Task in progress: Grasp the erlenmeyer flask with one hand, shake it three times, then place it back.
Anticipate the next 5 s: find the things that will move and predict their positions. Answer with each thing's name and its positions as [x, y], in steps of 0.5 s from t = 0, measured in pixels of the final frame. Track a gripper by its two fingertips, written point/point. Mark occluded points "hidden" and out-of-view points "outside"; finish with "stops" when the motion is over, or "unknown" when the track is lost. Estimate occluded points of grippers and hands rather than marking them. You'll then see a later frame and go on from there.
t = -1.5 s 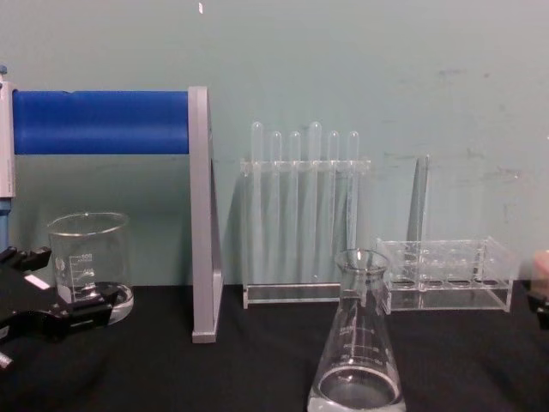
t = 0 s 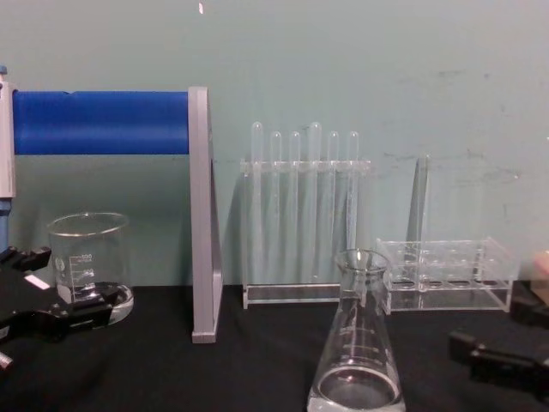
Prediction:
glass erlenmeyer flask: [358, 350] [358, 350] [358, 350] [358, 350] [358, 350] [359, 350] [360, 349] [366, 313] [372, 277] [337, 279] [292, 290]
robot's right gripper: [453, 339]/[512, 304] [377, 342]/[437, 304] [338, 318]/[398, 285] [317, 303]/[377, 273] [313, 295]/[373, 267] [318, 292]/[366, 270] [329, 287]/[357, 274] [335, 244]/[363, 233] [344, 201]/[373, 191] [326, 199]/[357, 190] [243, 217]/[277, 205]

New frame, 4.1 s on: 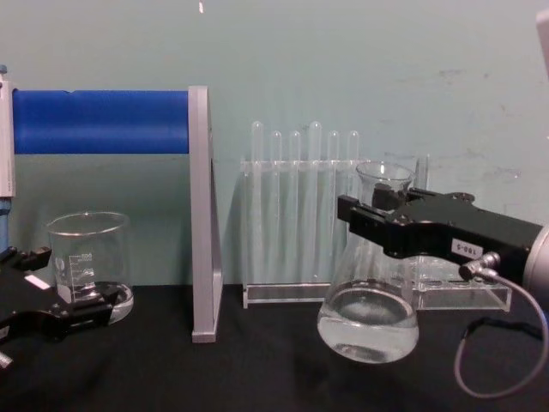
glass erlenmeyer flask: [373, 270] [328, 281] [283, 292] [295, 283] [395, 242] [461, 233] [413, 248] [321, 287] [362, 275] [403, 263] [444, 251]
robot's right gripper: [345, 201]/[374, 191] [311, 202]/[342, 192] [230, 218]/[264, 206] [249, 208]/[283, 197] [368, 175]/[399, 167] [437, 171]/[468, 163] [392, 182]/[422, 174] [288, 212]/[320, 201] [284, 220]/[315, 206] [357, 208]/[385, 194] [413, 190]/[441, 178]

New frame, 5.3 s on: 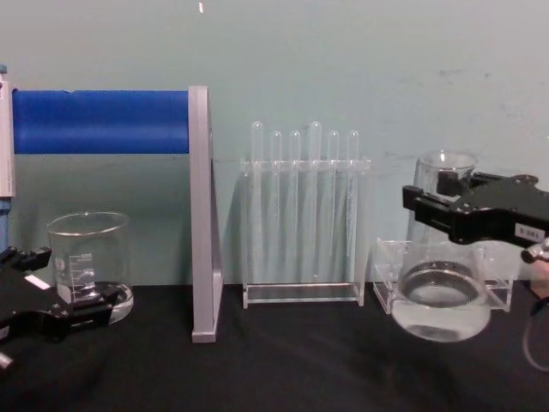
glass erlenmeyer flask: [443, 253] [370, 277] [294, 310] [341, 285] [392, 262] [451, 240] [439, 240] [397, 249] [382, 268] [374, 290] [371, 318]
robot's right gripper: [411, 191]/[439, 178] [328, 209]/[357, 195] [251, 235]/[282, 217] [268, 227]/[299, 211] [374, 191]/[403, 179] [432, 176]/[461, 166] [424, 178]/[453, 168] [369, 181]/[399, 172] [348, 192]/[378, 183] [344, 218]/[373, 209] [341, 250]/[369, 240]

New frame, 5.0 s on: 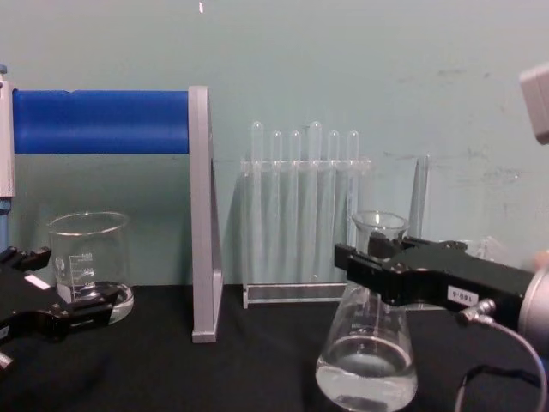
glass erlenmeyer flask: [371, 318] [367, 338] [364, 348] [362, 355] stops
robot's right gripper: [341, 250]/[369, 240] [338, 272]/[366, 261] [334, 287]/[361, 277] [332, 291]/[359, 280] [332, 292]/[359, 281] [319, 298]/[373, 276] [318, 300]/[378, 275] [360, 324]/[418, 293] [445, 327]/[503, 292] [481, 269]/outside [462, 275]/[532, 253]

